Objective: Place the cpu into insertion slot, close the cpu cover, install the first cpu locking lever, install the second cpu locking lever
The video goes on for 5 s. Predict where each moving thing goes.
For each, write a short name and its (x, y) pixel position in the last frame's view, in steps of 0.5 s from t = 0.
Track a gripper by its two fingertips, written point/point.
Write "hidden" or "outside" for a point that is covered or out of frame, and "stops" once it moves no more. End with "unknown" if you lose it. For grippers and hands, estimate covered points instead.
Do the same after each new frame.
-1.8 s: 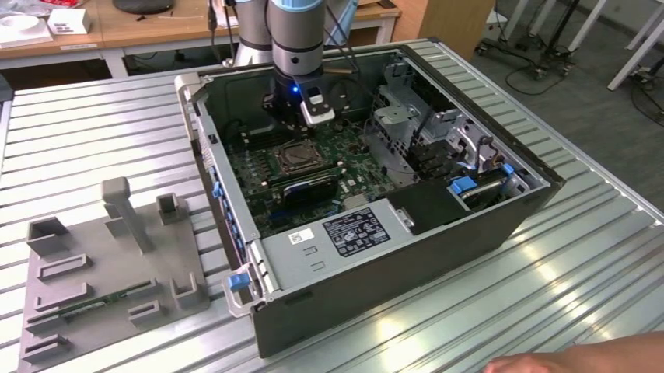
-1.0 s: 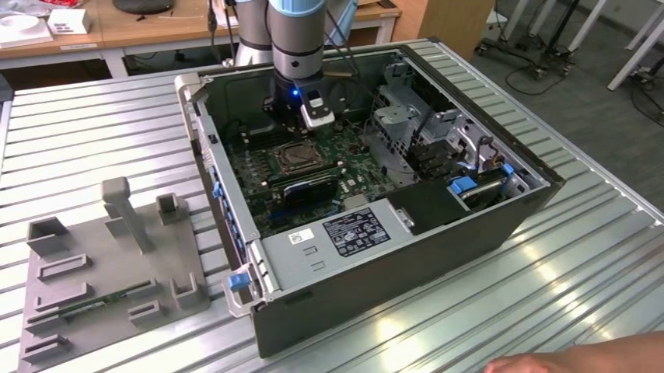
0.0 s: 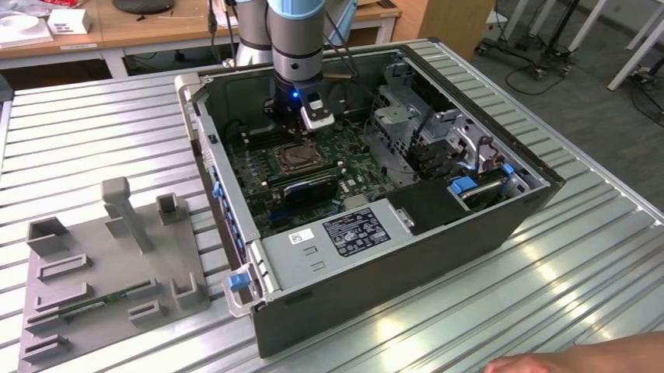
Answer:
gripper: (301, 143)/(301, 143) (301, 144)/(301, 144) (301, 143)/(301, 142) (300, 140)/(300, 140) (299, 138)/(299, 138) (298, 135)/(298, 135) (297, 134)/(297, 134) (297, 134)/(297, 134) (297, 130)/(297, 130) (298, 123)/(297, 123) (298, 117)/(297, 117)

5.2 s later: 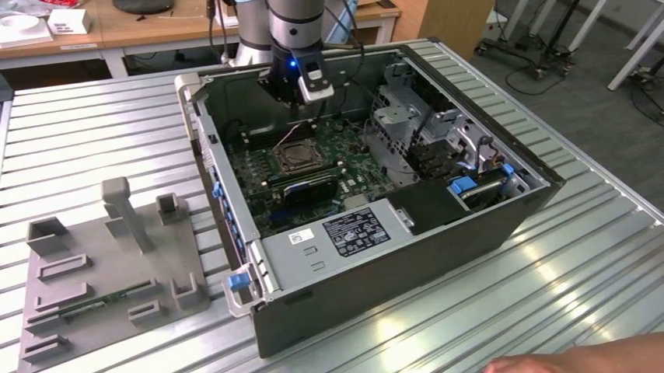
gripper: (297, 117)/(297, 117) (296, 119)/(296, 119) (298, 123)/(298, 123) (297, 125)/(296, 125) (297, 125)/(296, 125) (297, 125)/(296, 125) (297, 126)/(296, 126) (296, 128)/(296, 128) stops

